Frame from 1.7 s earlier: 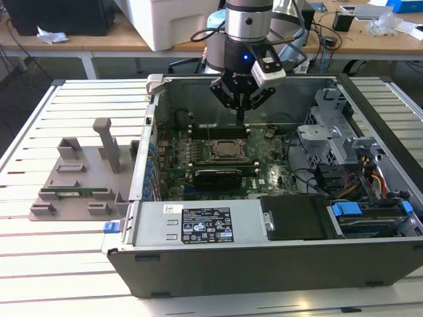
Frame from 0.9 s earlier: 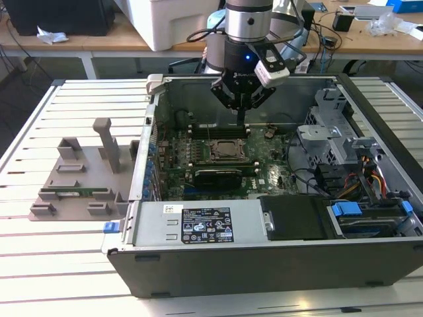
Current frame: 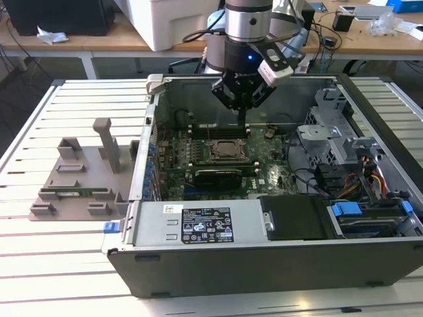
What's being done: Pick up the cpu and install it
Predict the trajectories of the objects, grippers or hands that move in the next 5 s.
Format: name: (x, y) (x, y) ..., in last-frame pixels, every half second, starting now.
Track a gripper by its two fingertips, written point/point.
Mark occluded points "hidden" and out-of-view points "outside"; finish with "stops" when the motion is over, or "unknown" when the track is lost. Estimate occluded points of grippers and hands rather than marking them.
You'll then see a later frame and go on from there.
gripper: (240, 124)/(240, 124) (241, 124)/(240, 124) (241, 123)/(241, 124) (241, 123)/(241, 123) (241, 122)/(241, 122) (240, 117)/(240, 117) (241, 117)/(240, 118) (241, 117)/(240, 118) (240, 114)/(240, 114) (239, 113)/(239, 113) (233, 113)/(232, 114)

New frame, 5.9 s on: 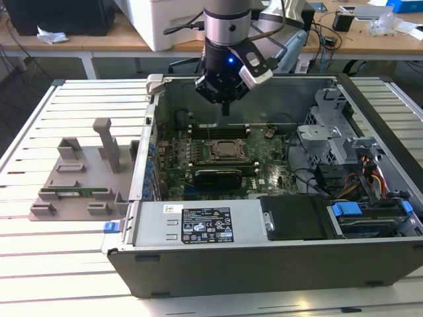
thin metal CPU socket lever: (208, 133) (208, 133) (208, 133) (208, 133) (208, 133) (208, 133) (208, 133) (208, 133) (209, 133) (212, 132) (220, 134)
gripper: (225, 114)/(225, 114) (221, 114)/(221, 114) (217, 114)/(217, 114) (214, 114)/(214, 114) (212, 113)/(212, 113) (211, 111)/(211, 111) (204, 111)/(204, 111) (199, 115)/(199, 115) (202, 117)/(202, 117) (206, 119)/(206, 119) (208, 123)/(208, 123)

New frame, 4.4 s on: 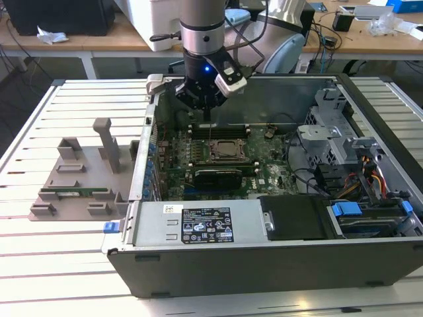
thin metal CPU socket lever: (210, 132) (218, 133) (223, 134) (223, 134) (224, 136) (224, 137) stops
gripper: (206, 119)/(206, 119) (207, 122)/(207, 122) (209, 127)/(209, 127) (213, 131)/(213, 131) (218, 134)/(218, 134) (223, 135)/(223, 135) (226, 136)/(226, 136) (229, 137)/(228, 137) stops

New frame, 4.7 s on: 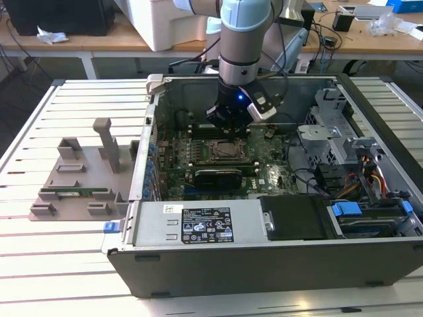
gripper: (230, 139)/(229, 139) (230, 139)/(229, 139) (230, 139)/(230, 139) (230, 140)/(230, 140) (231, 140)/(231, 140) (231, 139)/(231, 139) (227, 137)/(227, 137) (218, 137)/(218, 137) (215, 136)/(215, 136) stops

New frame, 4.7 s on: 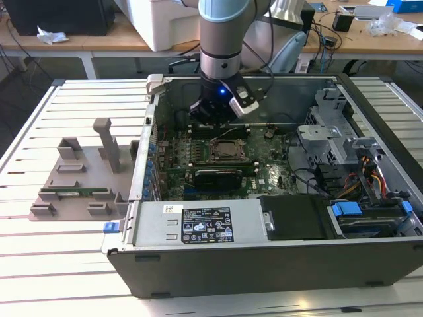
gripper: (215, 134)/(215, 134) (218, 134)/(218, 134) (223, 135)/(222, 135) (226, 135)/(225, 135) (229, 136)/(229, 136) (230, 137)/(230, 137) (230, 139)/(230, 139) stops

